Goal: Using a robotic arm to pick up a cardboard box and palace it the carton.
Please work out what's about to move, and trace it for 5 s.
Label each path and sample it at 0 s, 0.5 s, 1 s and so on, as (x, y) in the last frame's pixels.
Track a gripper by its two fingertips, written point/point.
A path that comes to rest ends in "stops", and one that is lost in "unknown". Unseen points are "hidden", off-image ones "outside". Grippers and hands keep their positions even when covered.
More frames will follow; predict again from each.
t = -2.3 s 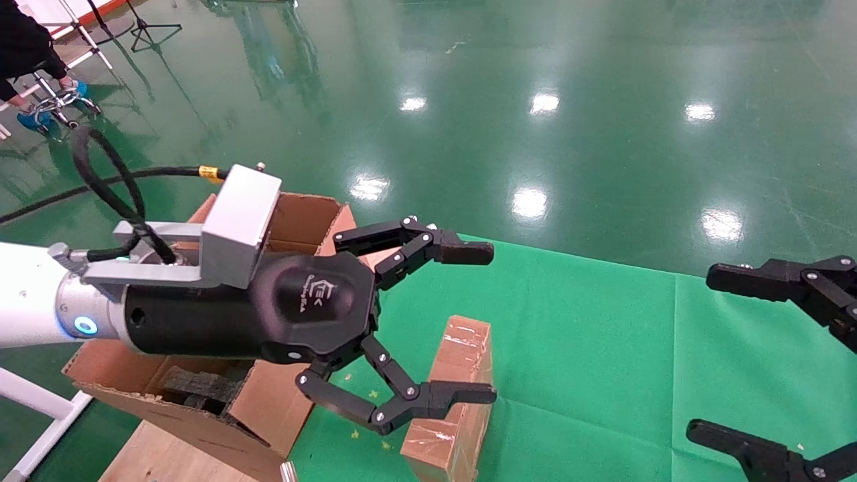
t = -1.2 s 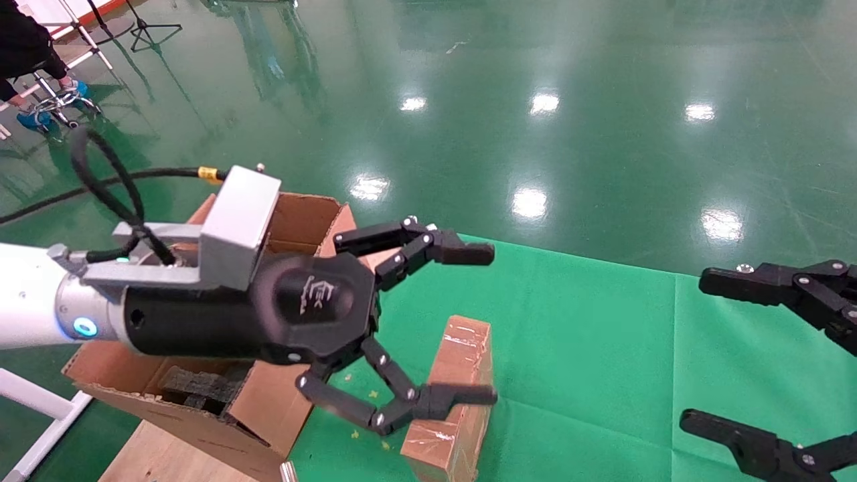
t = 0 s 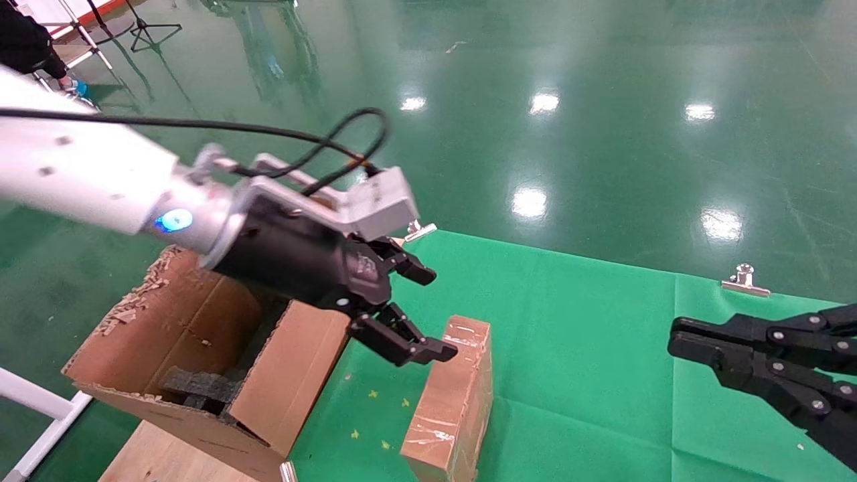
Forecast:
small taped cardboard box: (451, 404) (451, 404) (451, 404) (451, 404) (451, 404) (451, 404) (451, 404) (455, 407) (394, 348) (289, 247) (183, 146)
robot's left gripper: (451, 378)/(443, 310) (449, 375)/(431, 315) (478, 402)/(446, 348) (490, 429)/(446, 381) (494, 455)/(446, 406) (489, 455)/(441, 407) (489, 457)/(445, 412) (483, 454)/(454, 424) (471, 375)/(460, 367) (354, 172)/(347, 170) (204, 164)/(197, 162)

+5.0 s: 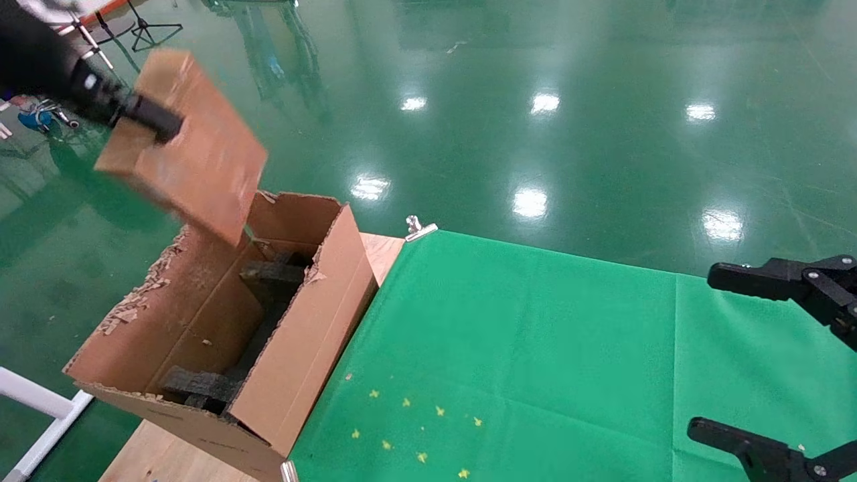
small taped cardboard box: (183, 146) (168, 192) (160, 234) (172, 276) (180, 301) (183, 309) (188, 316) (195, 323) (198, 325) (200, 327) (218, 341)
robot's left gripper: (204, 164)/(197, 162) (160, 210)/(153, 207) (169, 244)/(163, 241) (167, 285)/(162, 282) (170, 303)/(165, 300) (170, 317)/(165, 314) (182, 326)/(177, 323) (193, 336)/(188, 333) (198, 344)/(193, 341) (198, 343)/(192, 339) (200, 338)/(183, 330)

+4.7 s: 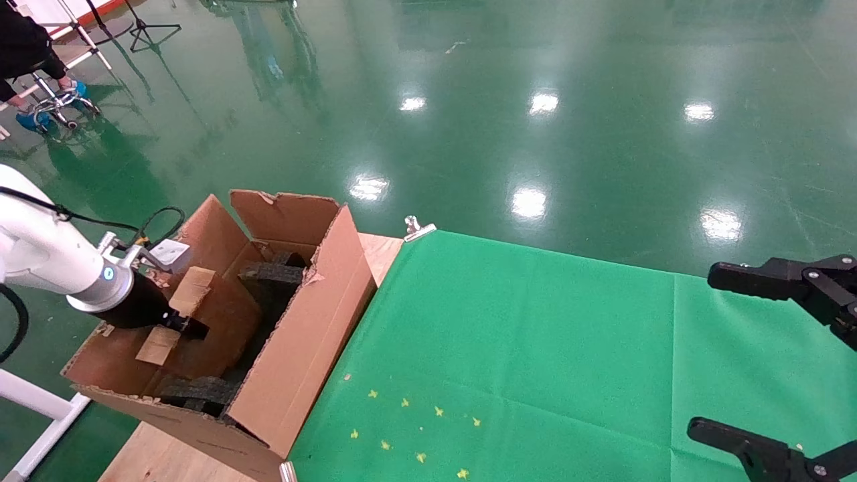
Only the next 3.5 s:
small taped cardboard box: (201, 328) (229, 350) (240, 359) stops
robot's left gripper: (198, 341)/(189, 336) (203, 333)/(180, 322) (240, 255)/(203, 246) (308, 152)/(276, 162) (349, 158)/(320, 167) (427, 218)/(404, 209) (478, 279)/(463, 240) (492, 355)/(490, 269)

